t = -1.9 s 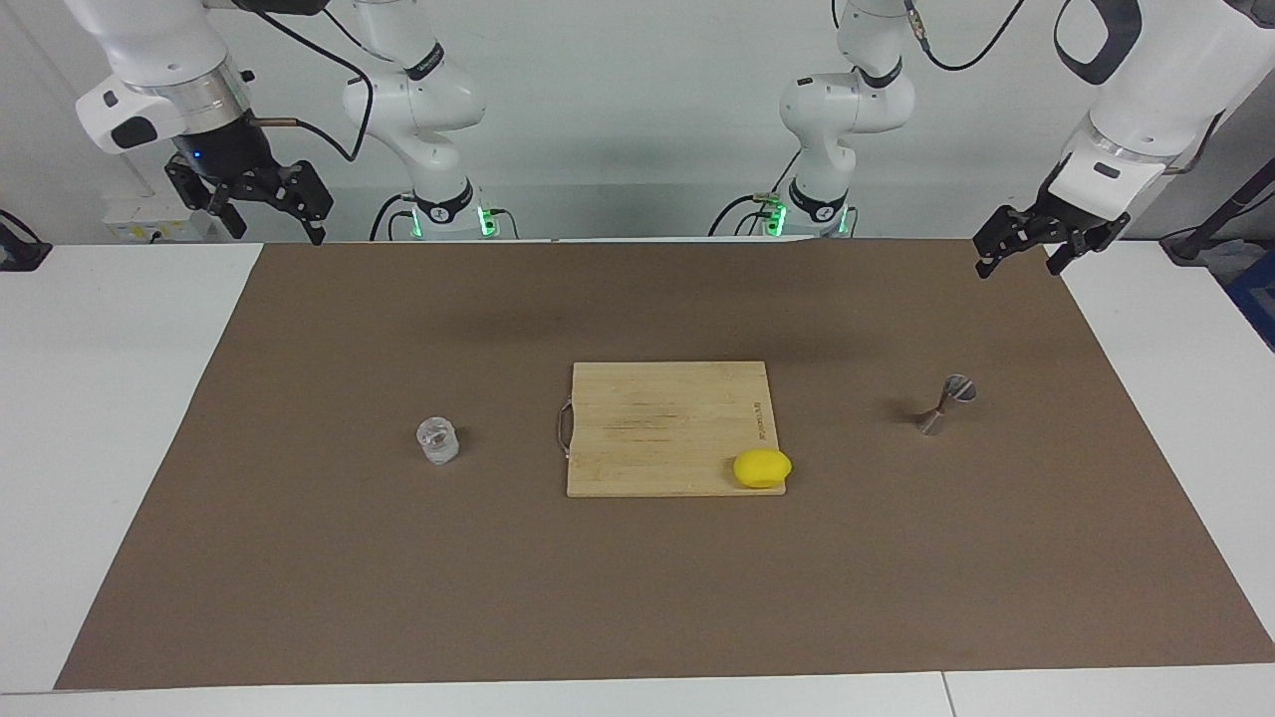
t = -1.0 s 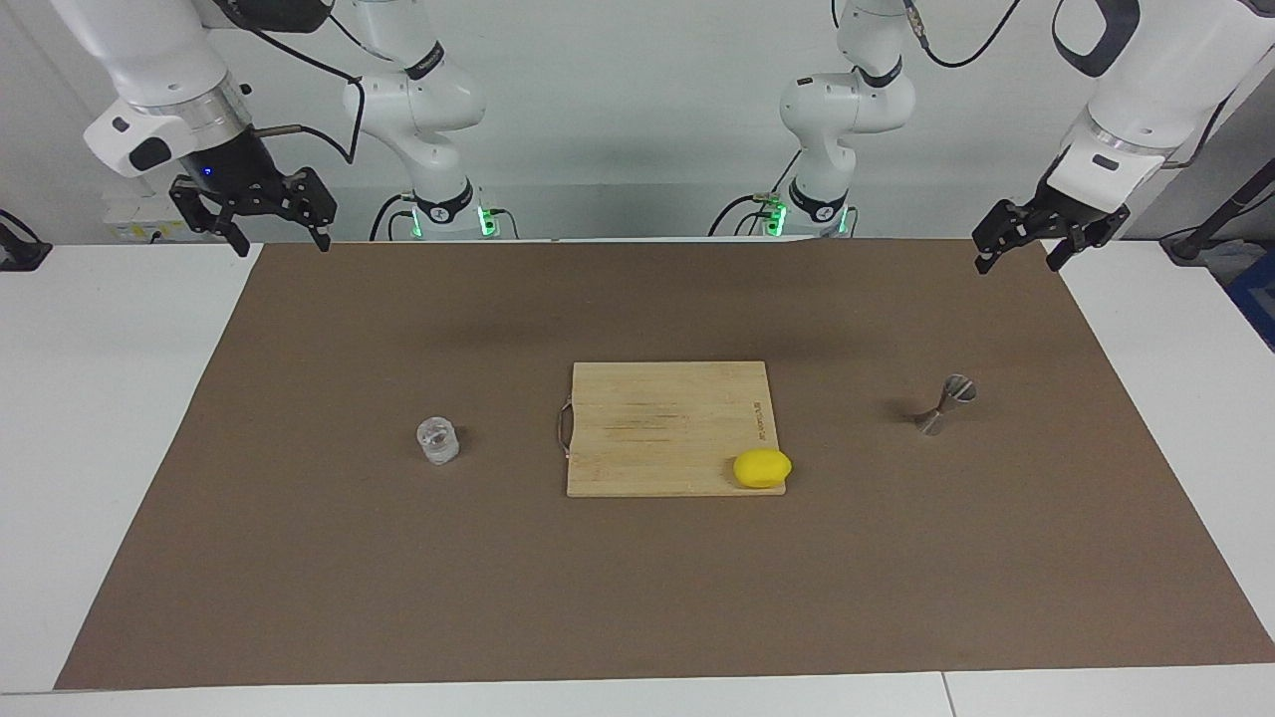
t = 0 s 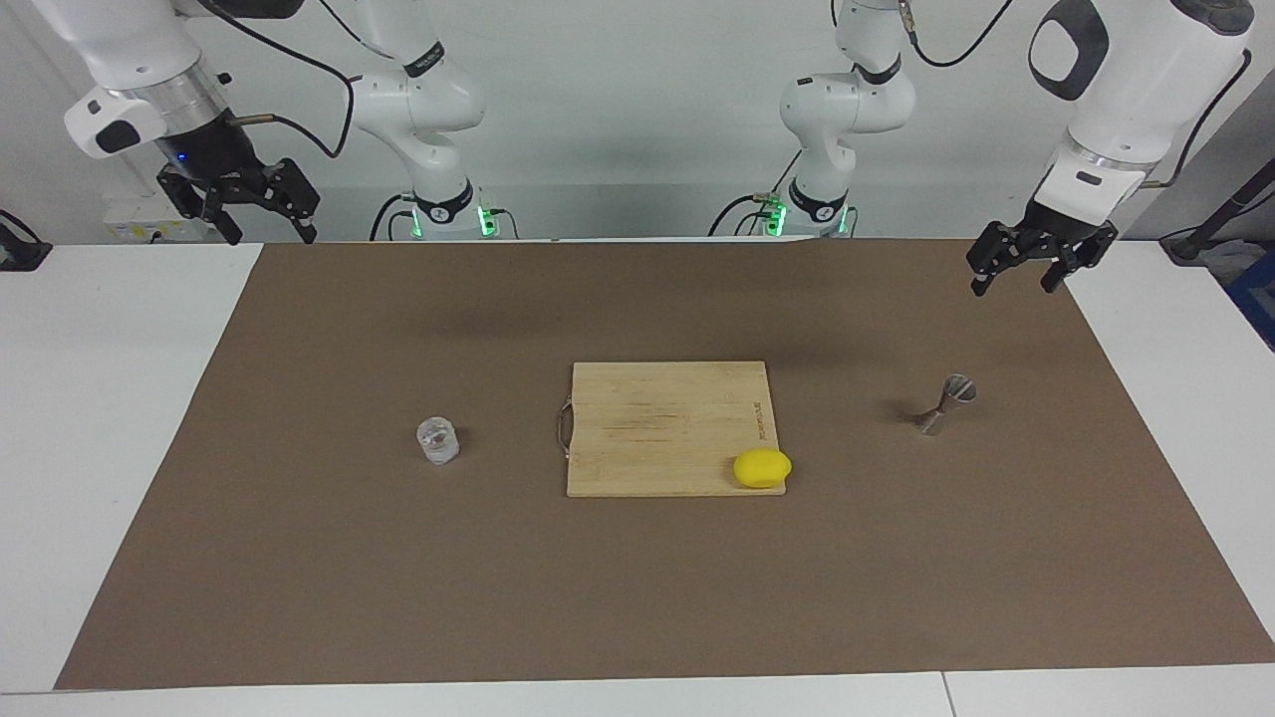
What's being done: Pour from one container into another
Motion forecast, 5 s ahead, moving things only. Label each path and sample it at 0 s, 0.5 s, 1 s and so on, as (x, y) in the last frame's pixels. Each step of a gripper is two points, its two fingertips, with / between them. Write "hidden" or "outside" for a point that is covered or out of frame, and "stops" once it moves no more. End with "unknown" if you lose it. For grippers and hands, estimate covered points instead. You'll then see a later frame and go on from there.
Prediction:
robot's left gripper: (981, 290)/(1046, 286) (971, 280)/(1033, 277) (986, 287)/(1050, 286) (1006, 283)/(1063, 300) (974, 297)/(1022, 337) (975, 308)/(1013, 358) (984, 322)/(1015, 374) (973, 336)/(1001, 388) (967, 353)/(997, 403) (959, 356)/(991, 403) (946, 364)/(977, 411)
robot's right gripper: (240, 240)/(309, 239) (250, 230)/(311, 240) (314, 277)/(331, 310) (343, 336)/(328, 382) (369, 373)/(344, 424) (389, 386)/(372, 434) (398, 387)/(383, 435) (423, 404)/(414, 453) (430, 414)/(423, 463) stops

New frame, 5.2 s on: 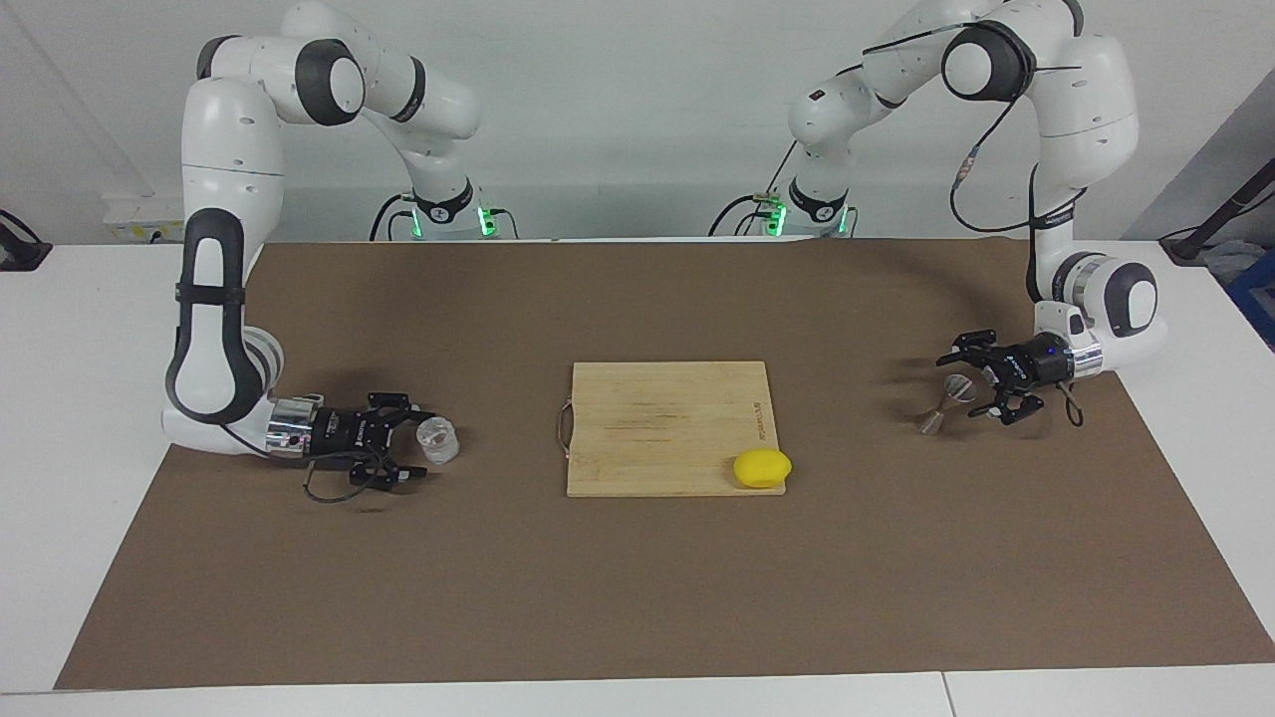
small clear glass: (438, 440) (438, 440) (438, 440) (438, 440) (440, 440) (440, 440) (440, 440) (440, 440) (440, 442) (444, 436) (461, 413)
metal jigger: (946, 404) (946, 404) (946, 404) (946, 404) (944, 404) (942, 402) (944, 404) (949, 400) (919, 393) (870, 372) (824, 367)
robot's left gripper: (941, 364)/(971, 412) (938, 363)/(968, 411) (939, 360)/(968, 407) (940, 361)/(968, 405) (941, 366)/(963, 402) (943, 372)/(959, 398) (944, 373)/(960, 398) (950, 367)/(967, 393) (923, 359)/(937, 385) (874, 337)/(883, 363) (828, 330)/(838, 356)
robot's right gripper: (436, 421)/(428, 471) (434, 427)/(425, 477) (437, 426)/(429, 476) (441, 424)/(433, 477) (451, 423)/(445, 474) (451, 422)/(446, 473) (450, 421)/(444, 472) (452, 422)/(446, 466) (454, 431)/(450, 459) (458, 425)/(455, 453) (476, 401)/(476, 428)

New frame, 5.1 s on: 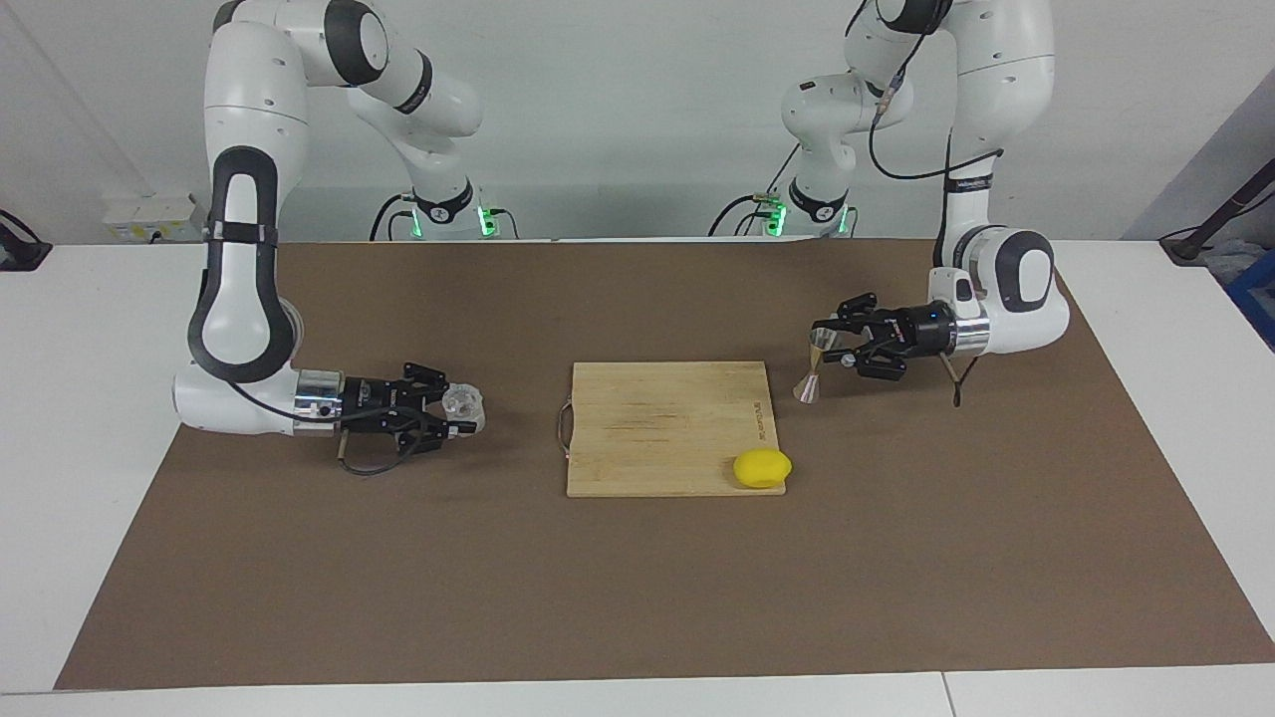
small clear glass: (464, 408) (469, 394) (487, 396) (501, 395) (513, 394) (530, 394) (541, 392) (550, 391) (554, 390) (559, 389) (577, 389)
metal jigger: (815, 366) (760, 373) (702, 392) (678, 398) (659, 402) (660, 406) (660, 408) (656, 409) (661, 412) stops
robot's left gripper: (815, 330)/(825, 356) (758, 338)/(770, 365) (695, 363)/(711, 391) (654, 365)/(672, 391) (647, 375)/(666, 400) (646, 380)/(665, 404) (645, 382)/(663, 406) (639, 382)/(657, 406) (650, 388)/(668, 411) (653, 389)/(672, 413) (665, 390)/(702, 432)
robot's right gripper: (476, 398)/(477, 425) (481, 383)/(481, 413) (501, 383)/(501, 413) (517, 384)/(517, 414) (523, 384)/(523, 415) (537, 383)/(538, 413) (551, 381)/(552, 411) (561, 380)/(562, 410) (565, 380)/(565, 410) (572, 378)/(572, 408) (585, 374)/(585, 405)

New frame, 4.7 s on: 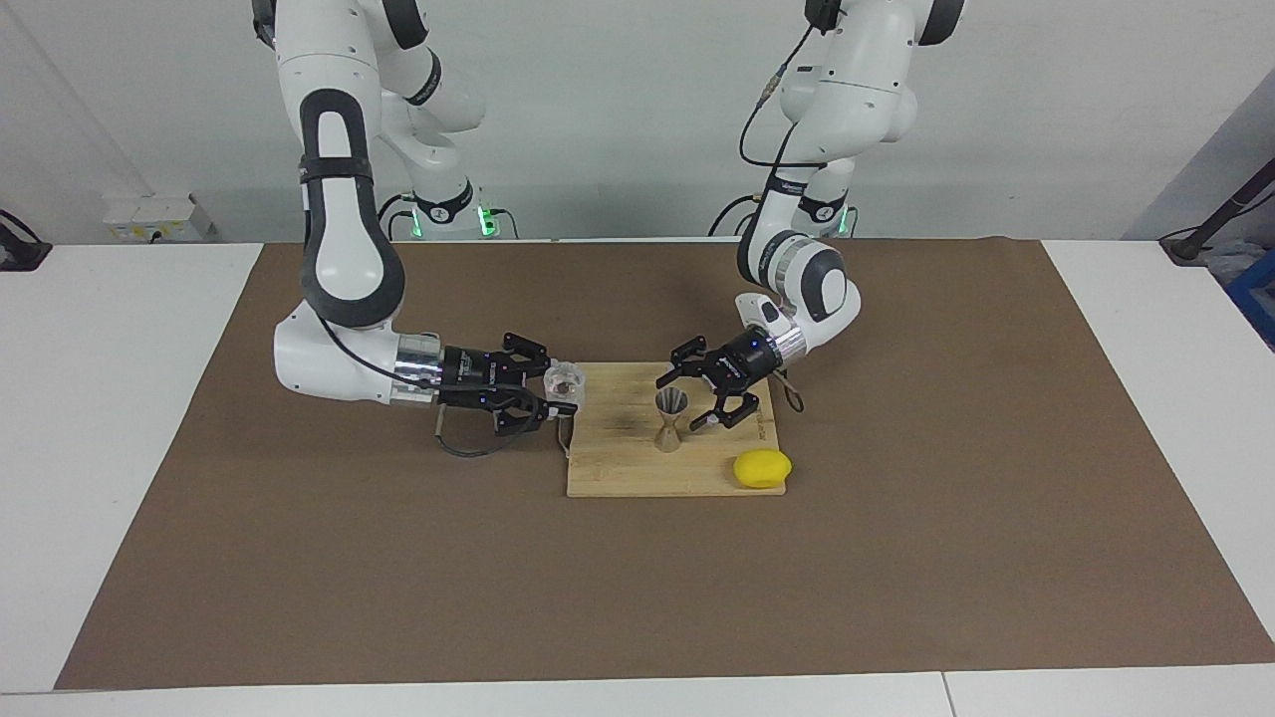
small clear glass: (564, 386) (586, 390) (609, 396) (624, 399) (633, 403) (640, 403) (643, 400) stops
robot's left gripper: (659, 389)/(690, 425) (668, 389)/(704, 431) (703, 382)/(740, 422) (765, 367)/(803, 404) (849, 335)/(886, 367) (920, 315)/(952, 345) (973, 307)/(1001, 336) (997, 299)/(1024, 337) (987, 276)/(1016, 323) (975, 241)/(1019, 289) (960, 224)/(1024, 258)
robot's right gripper: (576, 376)/(577, 407) (593, 376)/(593, 406) (619, 386)/(619, 416) (633, 391)/(633, 420) (643, 395)/(642, 423) (646, 398)/(645, 426) (652, 396)/(652, 424) stops

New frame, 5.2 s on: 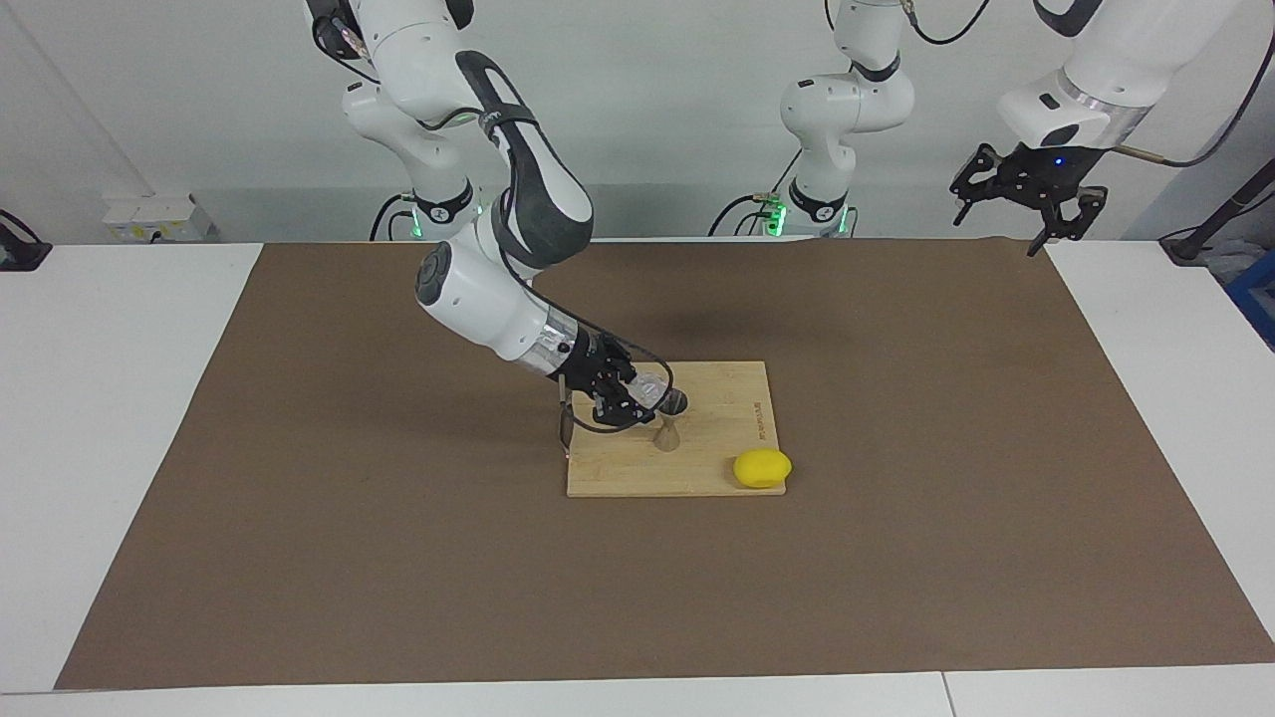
robot's left gripper: (963, 222)/(1031, 249) (974, 220)/(1046, 237) (1001, 222)/(1071, 230) (993, 225)/(1062, 229) (983, 239)/(1052, 238) (974, 259)/(1044, 258) (977, 263)/(1045, 260) (977, 265)/(1044, 260) (983, 270)/(1050, 264) (974, 281)/(1041, 276) (975, 280)/(1041, 275)

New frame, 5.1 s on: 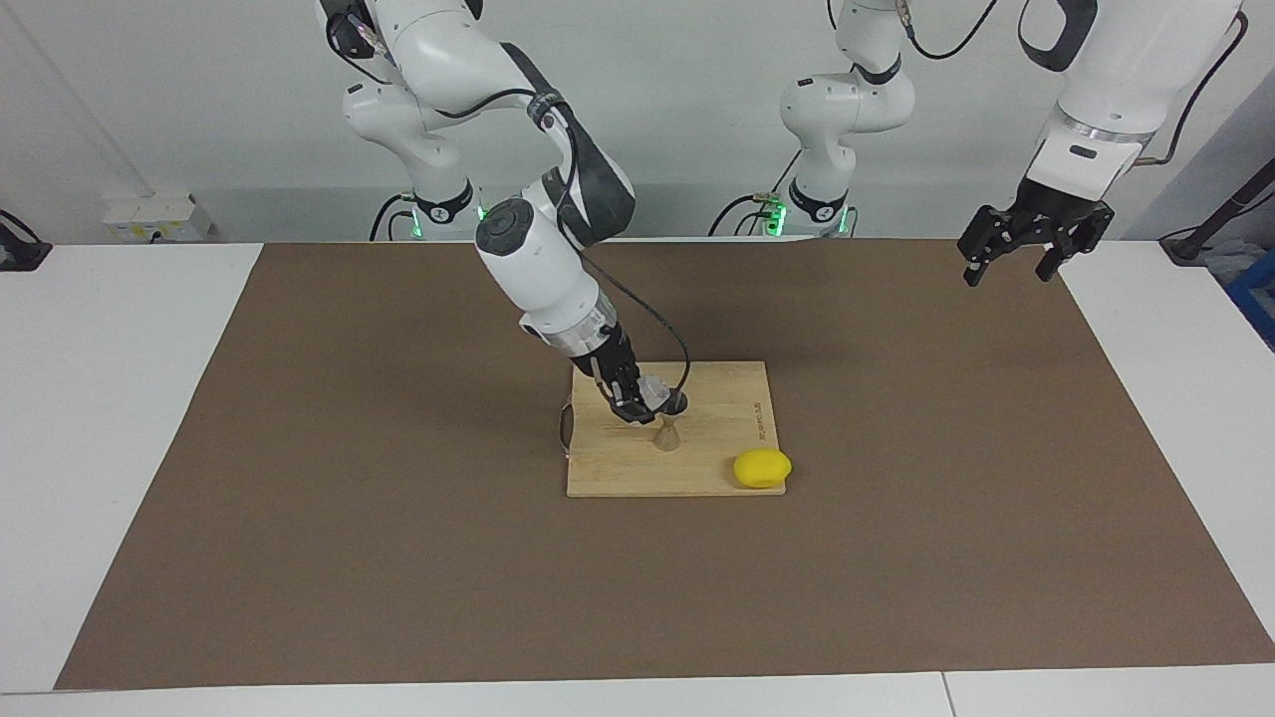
small clear glass: (655, 394) (655, 394) (652, 394) (636, 401) (568, 418) (494, 427) (442, 434) (411, 446) stops
robot's right gripper: (643, 394)/(648, 419) (646, 392)/(650, 418) (647, 393)/(649, 419) (641, 395)/(637, 424) (577, 412)/(568, 444) (505, 414)/(495, 447) (460, 427)/(449, 458) (429, 437)/(416, 467) (432, 436)/(421, 464) stops

